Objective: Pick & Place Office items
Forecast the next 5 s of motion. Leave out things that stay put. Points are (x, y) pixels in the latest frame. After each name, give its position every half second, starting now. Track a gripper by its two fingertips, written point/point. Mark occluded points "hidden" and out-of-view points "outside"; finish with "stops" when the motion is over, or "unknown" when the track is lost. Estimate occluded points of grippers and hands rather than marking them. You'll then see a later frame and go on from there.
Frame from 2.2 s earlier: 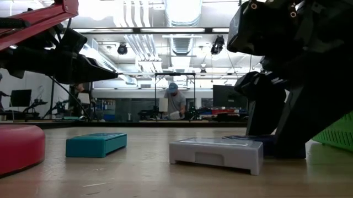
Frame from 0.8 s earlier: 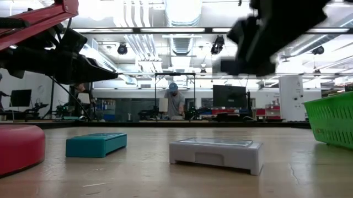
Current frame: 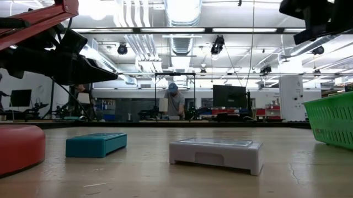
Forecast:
robot's right gripper: (333, 31)/(313, 40) outside outside outside outside outside outside outside outside (215, 38)/(211, 51) (209, 40)/(201, 57)

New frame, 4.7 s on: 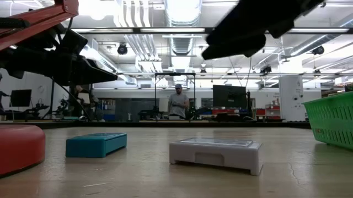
robot's right gripper: (207, 47)/(204, 59) (216, 21)/(201, 48) (223, 75)/(197, 88) (236, 110)/(208, 107) (227, 126)/(205, 114) (230, 129)/(208, 117) (222, 123)/(204, 114) (222, 123)/(203, 114) (247, 158)/(221, 139) (249, 163)/(222, 144) (242, 158)/(219, 144)

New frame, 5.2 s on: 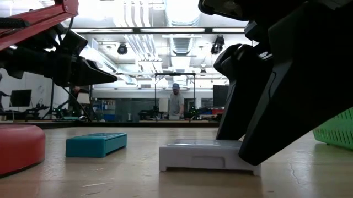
white plastic case: (210, 156) (208, 157) (188, 116) (168, 22) (186, 2) (162, 4) (150, 7) (147, 9) (143, 13) (152, 20) (152, 23)
robot's right gripper: (243, 159)/(222, 146) (242, 157)/(226, 148) (225, 121)/(212, 119) (192, 11)/(187, 24) outside (181, 14)/(163, 1) (175, 19)/outside (174, 21)/outside (164, 18)/outside (158, 15)/outside (155, 11)/(156, 5)

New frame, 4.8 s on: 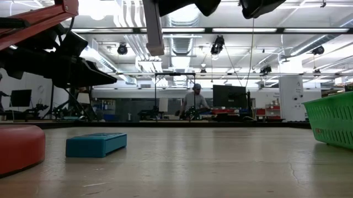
white plastic case: (153, 23) (150, 23) (146, 18) (145, 10) (234, 13) (287, 15) hidden hidden hidden hidden hidden
robot's right gripper: (157, 13)/(154, 2) (155, 11)/(156, 5) (171, 28)/(154, 10) (170, 17)/(159, 16) (240, 49)/(225, 50) outside outside outside outside outside outside

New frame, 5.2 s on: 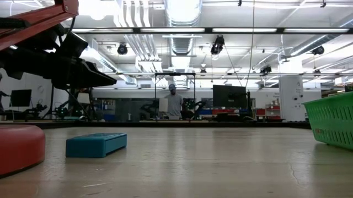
robot's right gripper: outside outside outside outside outside outside (164, 61)/(166, 70) (128, 81)/(130, 85) (113, 96)/(105, 81) (122, 120)/(87, 94) (119, 146)/(81, 120)

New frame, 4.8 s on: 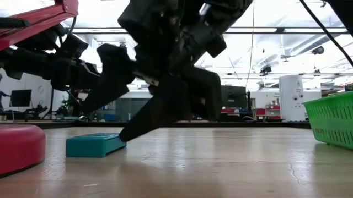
teal box: (97, 145) (97, 145) (96, 145) (95, 145) (102, 145) (133, 144) (148, 144) (148, 135) (149, 121) (151, 66) (187, 27)
robot's right gripper: (122, 136)/(86, 111) (115, 150)/(79, 123) (114, 155)/(84, 135) (115, 159)/(87, 141) (118, 162)/(98, 150) (151, 173)/(130, 168) (165, 177)/(146, 174) (156, 165)/(140, 162) (144, 135)/(132, 132) (142, 71)/(140, 74) (181, 24)/(180, 31)

